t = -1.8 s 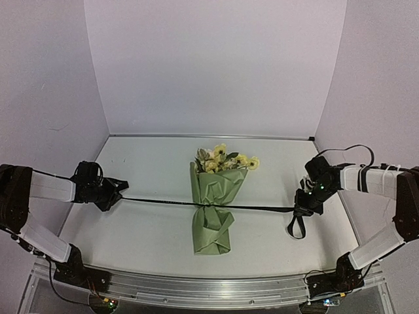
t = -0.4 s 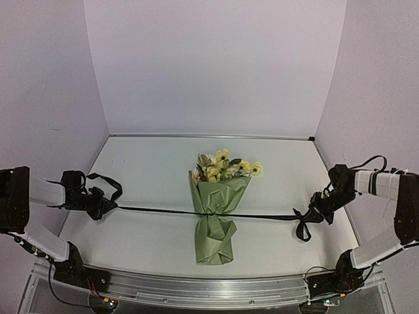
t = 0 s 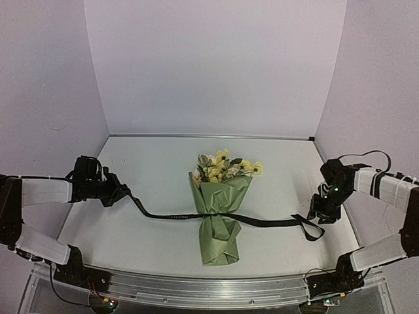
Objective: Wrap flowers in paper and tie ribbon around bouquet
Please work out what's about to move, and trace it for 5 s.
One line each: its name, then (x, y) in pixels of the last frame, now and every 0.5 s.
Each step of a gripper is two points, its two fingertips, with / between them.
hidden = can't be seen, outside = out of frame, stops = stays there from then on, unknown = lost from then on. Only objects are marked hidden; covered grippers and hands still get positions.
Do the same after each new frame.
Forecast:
robot's left gripper: (128, 191)/(128, 191) (140, 166)/(141, 165) (143, 161)/(143, 161) (143, 160)/(143, 160) (142, 158)/(142, 158) (140, 158)/(140, 158) (139, 160)/(140, 160) (139, 162)/(139, 162) (136, 163)/(137, 163) (150, 183)/(150, 183) (173, 197)/(181, 197)
robot's right gripper: (308, 219)/(319, 222) (262, 189)/(284, 196) (222, 168)/(245, 175) (199, 186)/(226, 181) (184, 192)/(209, 184) (169, 212)/(185, 203) (163, 203)/(177, 196) (159, 205)/(171, 199) (168, 203)/(168, 203) (194, 201)/(195, 201) (222, 207)/(222, 207)

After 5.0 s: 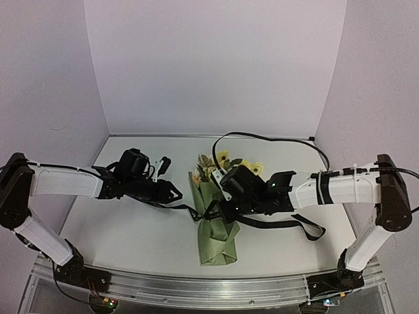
robot's left gripper: (173, 197)/(181, 197) (196, 195)/(202, 198) (215, 213)/(219, 216) (220, 219)/(221, 221) (220, 224)/(221, 225) (222, 222)/(223, 223) (222, 222)/(223, 223) (222, 222)/(223, 223) (221, 214)/(227, 224) (220, 185)/(232, 203) (222, 164)/(233, 181)
robot's right gripper: (222, 207)/(222, 207) (234, 209)/(234, 209) (238, 217)/(238, 217) (237, 225)/(249, 219) (273, 217)/(294, 215) (318, 224)/(337, 228) (318, 234)/(331, 239) (319, 230)/(319, 230) (299, 190)/(299, 190) (271, 177)/(271, 177) (252, 172)/(252, 172)

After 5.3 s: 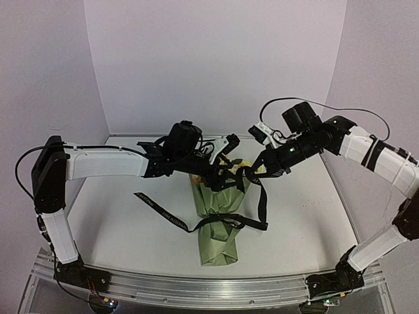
black printed ribbon: (221, 215) (220, 215) (219, 215) (216, 214) (214, 213) (213, 213) (212, 213) (211, 212) (208, 215) (208, 219) (209, 220)
robot's left gripper: (232, 166)/(241, 182) (236, 174)/(241, 188) (239, 177)/(240, 177) (231, 164)/(231, 164) (218, 165)/(219, 165) (212, 164)/(212, 164) (209, 165)/(210, 165) (208, 165)/(209, 165) (199, 198)/(199, 198) (195, 243)/(196, 243) (213, 243)/(214, 244)
robot's right gripper: (248, 176)/(248, 176) (248, 180)/(248, 180) (245, 181)/(250, 180) (248, 202)/(264, 198) (241, 214)/(251, 213) (239, 221)/(248, 220) (238, 222)/(248, 221) (242, 223)/(246, 222) (241, 209)/(242, 209) (236, 199)/(237, 199) (233, 198)/(233, 198)

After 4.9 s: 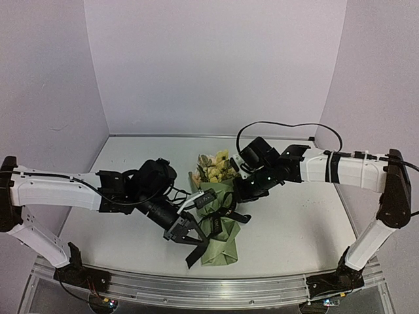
robot's left gripper: (208, 244)/(208, 244) (239, 239)/(239, 240) (255, 227)/(257, 231) (252, 218)/(260, 228) (209, 187)/(217, 193) (208, 192)/(215, 197) (213, 196)/(219, 201) (218, 196)/(223, 201) (218, 196)/(223, 201) (218, 194)/(224, 198) (221, 195)/(224, 198)
robot's right gripper: (234, 198)/(234, 198) (230, 200)/(230, 200) (231, 201)/(231, 201) (231, 200)/(231, 200) (231, 206)/(231, 206) (228, 204)/(228, 204) (226, 204)/(226, 204) stops

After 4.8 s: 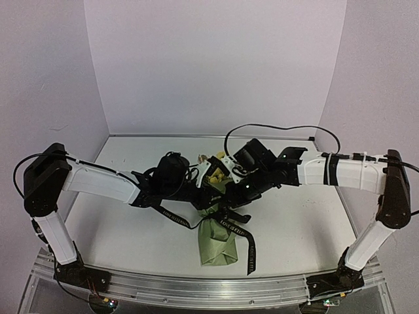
robot's left gripper: (220, 194)/(225, 198) (223, 198)/(224, 198) (216, 199)/(216, 199) (214, 196)/(215, 196) (213, 195)/(214, 195) (213, 193)/(213, 193) (208, 193)/(208, 194) (198, 197)/(199, 197) (191, 202)/(192, 202) stops
robot's right gripper: (224, 203)/(224, 203) (223, 204)/(224, 203) (224, 210)/(240, 203) (215, 217)/(225, 208) (218, 225)/(228, 217) (227, 225)/(228, 224) (240, 232)/(241, 232) (252, 242)/(252, 242) (255, 240)/(255, 240) (243, 236)/(254, 227) (230, 228)/(242, 221)

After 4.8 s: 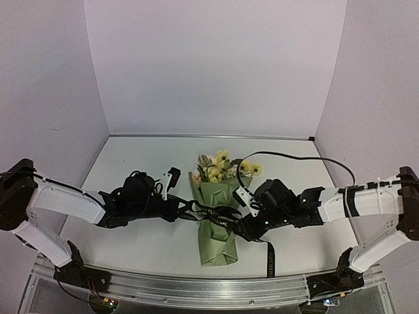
robot's left gripper: (190, 205)/(190, 205) (190, 204)/(190, 204) (189, 204)/(190, 204) (189, 204)/(190, 204) (190, 204)/(190, 204) (190, 203)/(190, 203) (190, 203)/(190, 203) (190, 203)/(190, 203) (191, 205)/(191, 205) (191, 205)/(191, 205) (186, 217)/(186, 217)
robot's right gripper: (234, 231)/(246, 221) (229, 226)/(239, 221) (235, 227)/(238, 226) (234, 227)/(238, 226) (235, 227)/(235, 226) (230, 228)/(240, 225) (232, 229)/(238, 228) (234, 225)/(235, 225) (227, 215)/(228, 215) (230, 217)/(230, 217) (228, 213)/(228, 213)

